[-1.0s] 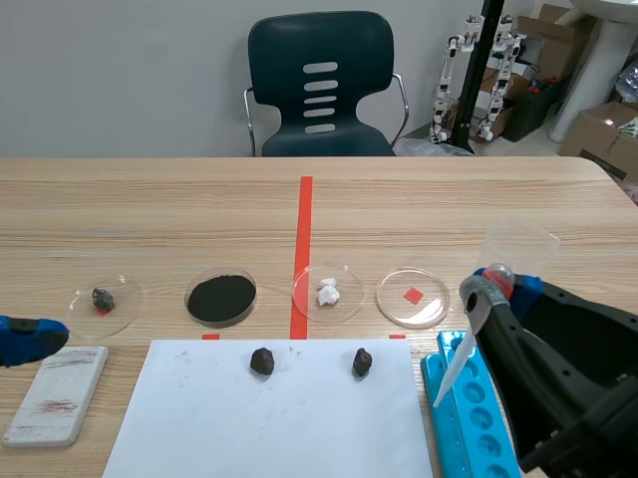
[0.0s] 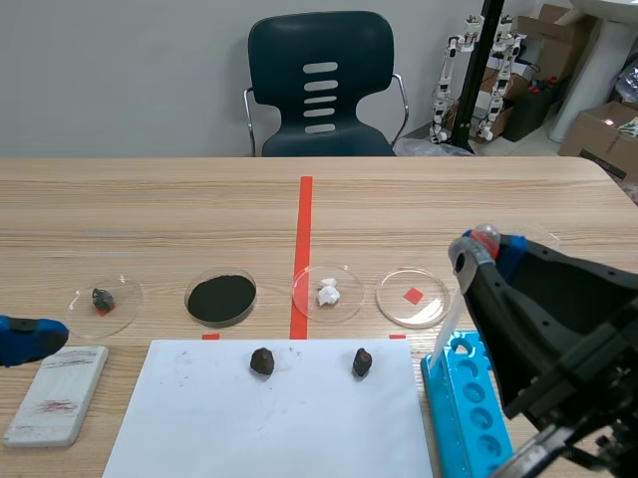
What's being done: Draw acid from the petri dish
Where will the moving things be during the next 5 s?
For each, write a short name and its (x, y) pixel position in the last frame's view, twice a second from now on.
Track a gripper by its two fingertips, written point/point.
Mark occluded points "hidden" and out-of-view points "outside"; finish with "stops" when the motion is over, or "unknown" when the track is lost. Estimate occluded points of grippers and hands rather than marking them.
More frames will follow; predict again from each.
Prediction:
clear plastic dropper with red-taped bulb: (464, 286) (446, 257) (429, 229) (412, 200) (415, 230) (411, 239) (407, 249) stops
robot's right gripper: (471, 251)/(474, 249) (454, 130)/(456, 128) (437, 132)/(439, 131) (414, 173)/(416, 172) (419, 195)/(420, 194) (415, 203)/(416, 202) (411, 215)/(412, 215) stops

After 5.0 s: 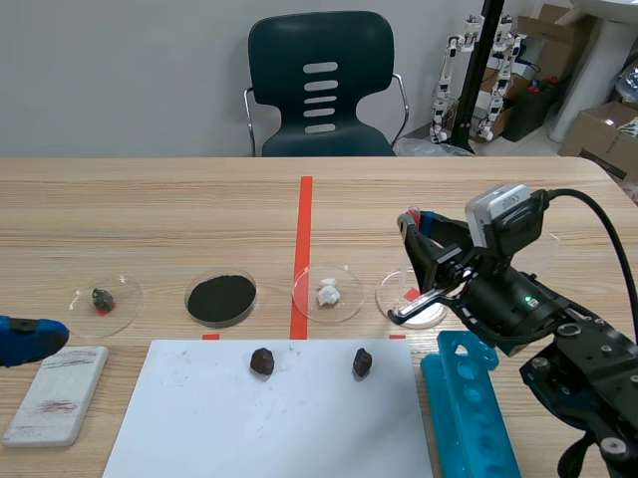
clear plastic dropper with red-taped bulb: (407, 250) (407, 250) (407, 250) (411, 244) (434, 214) (476, 172) (533, 275) (547, 306) stops
robot's right gripper: (409, 218)/(413, 216) (409, 218)/(413, 216) (409, 218)/(413, 216) (409, 218)/(413, 216) (429, 176)/(434, 173) (477, 134)/(483, 130) (538, 234)/(544, 228) (551, 267)/(557, 260) stops

